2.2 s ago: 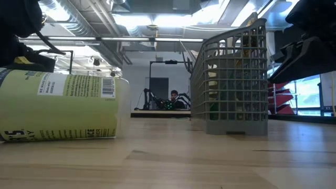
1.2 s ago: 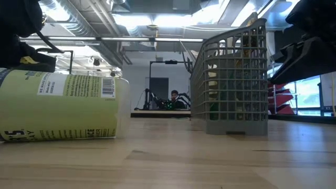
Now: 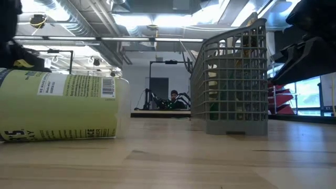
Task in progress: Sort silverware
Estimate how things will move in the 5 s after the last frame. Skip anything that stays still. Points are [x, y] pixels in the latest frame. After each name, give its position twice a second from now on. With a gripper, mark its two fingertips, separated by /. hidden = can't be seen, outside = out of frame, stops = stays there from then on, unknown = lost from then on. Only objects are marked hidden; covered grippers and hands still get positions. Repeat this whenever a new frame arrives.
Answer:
robot's left gripper: [12, 119]/[23, 119] [6, 122]/[18, 121] [14, 125]/[15, 125] [52, 111]/[52, 111] [108, 96]/[108, 96] [106, 99]/[109, 98] [96, 104]/[99, 105] [123, 75]/[113, 81] [110, 106]/[100, 107] [96, 118]/[86, 118] [94, 124]/[90, 123]
robot's right gripper: [278, 80]/[274, 81] [279, 81]/[275, 81] [279, 81]/[275, 81] [279, 81]/[275, 81] [279, 81]/[275, 81] [279, 81]/[275, 81] [279, 82]/[275, 82] [279, 82]/[275, 82] [284, 91]/[280, 91] stops

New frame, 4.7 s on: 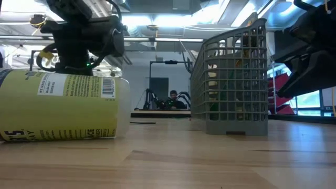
metal spoon: hidden hidden hidden [159, 30] [177, 30] [194, 31] [202, 40] [204, 57] hidden hidden hidden
robot's left gripper: [96, 124]/[86, 123] [95, 120]/[95, 120] [130, 70]/[130, 70] [161, 30]/[161, 30] [175, 27]/[175, 27] [192, 26]/[192, 26] [201, 38]/[201, 38] [200, 47]/[200, 47] [201, 46]/[199, 48] [199, 32]/[197, 34] [140, 38]/[139, 39]

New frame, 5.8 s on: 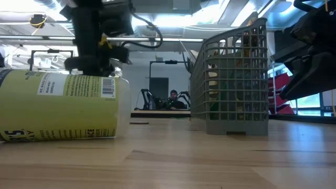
slender metal utensil: [130, 123] [132, 123] [133, 123] [135, 123] [135, 123] [135, 123] [135, 123] [140, 82] [145, 42] [157, 26] [175, 31]
robot's left gripper: [102, 102]/[101, 102] [95, 117]/[94, 118] [97, 119]/[96, 120] [103, 117]/[102, 118] [108, 114]/[107, 114] [103, 126]/[102, 127] [100, 128]/[100, 129] [102, 115]/[102, 115] [134, 53]/[134, 53] [152, 19]/[152, 19] [165, 37]/[165, 37]
robot's right gripper: [287, 96]/[283, 95] [287, 96]/[282, 95] [287, 96]/[282, 95] [287, 96]/[282, 95] [290, 102]/[285, 101] stops

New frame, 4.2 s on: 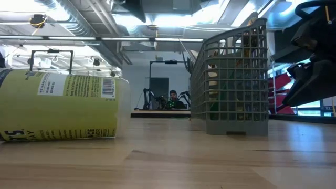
gray plastic cutlery basket: [229, 78] [229, 78] [229, 78] [229, 78] [232, 79] [237, 79] [243, 80] [247, 80] stops
slender metal utensil: [148, 23] [165, 28] [184, 34] [192, 40] [195, 45] [195, 50] [196, 56] stops
robot's left gripper: [145, 24]/[145, 24] [160, 27]/[160, 27] [172, 32]/[172, 32] [182, 24]/[182, 24] [186, 36]/[186, 36] [178, 53]/[178, 53] [187, 53]/[187, 53] [195, 50]/[193, 51] [187, 45]/[181, 49] [123, 74]/[123, 76] [95, 82]/[98, 85]

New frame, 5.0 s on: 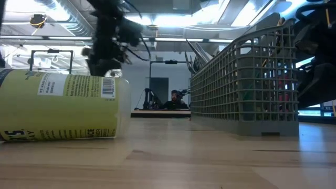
gray plastic cutlery basket: [247, 80] [239, 78] [228, 77] [213, 77] [209, 77] stops
slender metal utensil: [198, 56] [194, 56] [191, 56] hidden hidden hidden hidden hidden hidden hidden hidden
robot's left gripper: [96, 83]/[98, 85] [114, 72]/[118, 71] [108, 95]/[111, 93] [112, 85]/[115, 84] [111, 87]/[115, 84] [111, 87]/[115, 83] [107, 79]/[112, 76] [96, 82]/[100, 79] [52, 91]/[48, 90] [33, 91]/[25, 93] [6, 102]/outside
robot's right gripper: [292, 106]/[287, 106] [262, 69]/[260, 69] [241, 14]/[240, 14] outside outside outside outside outside outside outside outside

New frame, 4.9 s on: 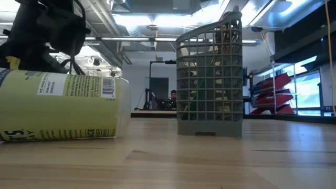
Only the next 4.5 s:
robot's left gripper: [9, 102]/outside [9, 102]/outside [4, 112]/outside [3, 118]/[0, 121] [4, 119]/[1, 122] [22, 104]/[19, 107] [37, 110]/[38, 113] [43, 103]/[48, 106] [41, 101]/[48, 102] [36, 108]/[43, 109]

